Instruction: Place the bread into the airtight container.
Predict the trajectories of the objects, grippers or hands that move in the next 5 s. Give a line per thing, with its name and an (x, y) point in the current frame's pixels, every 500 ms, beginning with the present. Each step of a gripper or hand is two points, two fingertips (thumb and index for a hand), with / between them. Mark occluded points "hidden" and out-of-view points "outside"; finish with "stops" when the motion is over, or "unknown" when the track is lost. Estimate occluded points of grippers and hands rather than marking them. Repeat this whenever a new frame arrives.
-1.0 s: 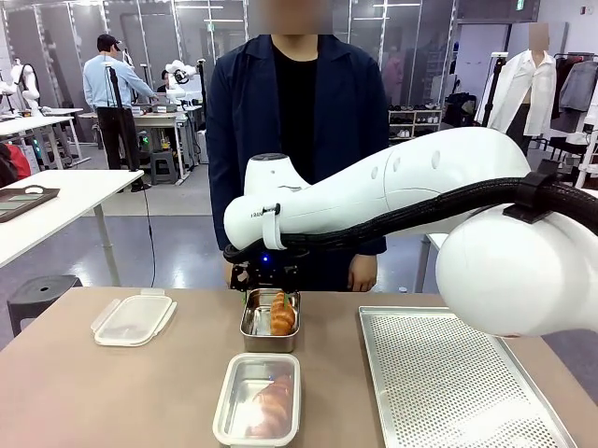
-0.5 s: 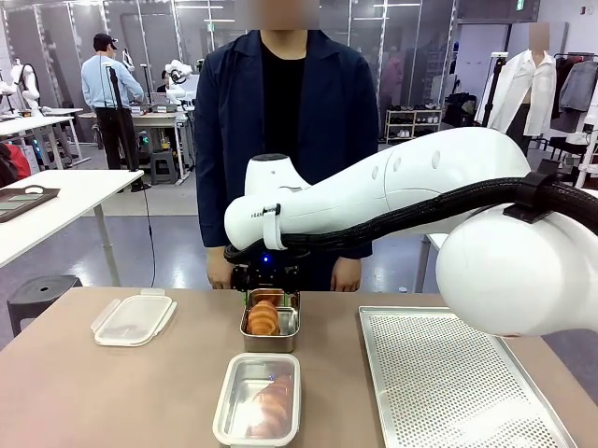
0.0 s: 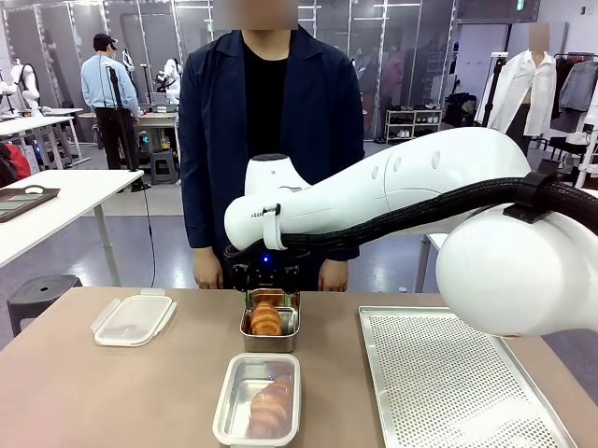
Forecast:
translucent plastic lid: (135, 318) (135, 318) (135, 318) (135, 318) (135, 318) (163, 298) (234, 247) (266, 295) (270, 310) stops
human hand on the left: (221, 285)/(216, 292) (209, 284)/(203, 291) (198, 283)/(192, 291) (191, 282)/(183, 290) (181, 274)/(168, 285) (191, 257)/(178, 269) (232, 226)/(226, 237) (247, 289)/(234, 304) (249, 310)/(234, 329) (260, 315)/(250, 336) (273, 321)/(269, 343)
human hand on the right: (320, 288)/(325, 296) (309, 287)/(315, 296) (302, 287)/(308, 296) (301, 287)/(308, 296) (299, 287)/(306, 295) (290, 273)/(296, 283) (273, 239)/(272, 254) (289, 294)/(303, 307) (293, 312)/(311, 326) (285, 300)/(296, 318) (275, 284)/(278, 305)
robot's right gripper: (284, 306)/(247, 303) (285, 305)/(248, 302) (326, 247)/(285, 246) (387, 210)/(345, 212) (456, 192)/(411, 191) (501, 118)/(446, 114) (549, 86)/(482, 75) (557, 84)/(488, 69) stops

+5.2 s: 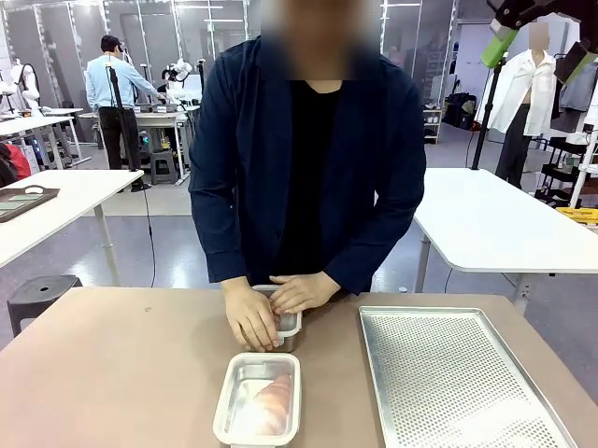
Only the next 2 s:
human hand on the left: (278, 323)/(277, 345) (263, 308)/(259, 328) (232, 280)/(227, 293) (235, 276)/(230, 283) (257, 284)/(249, 292)
human hand on the right: (271, 278)/(270, 301) (283, 266)/(286, 281) (317, 232)/(329, 245) (345, 253)/(351, 260) (342, 289)/(350, 296)

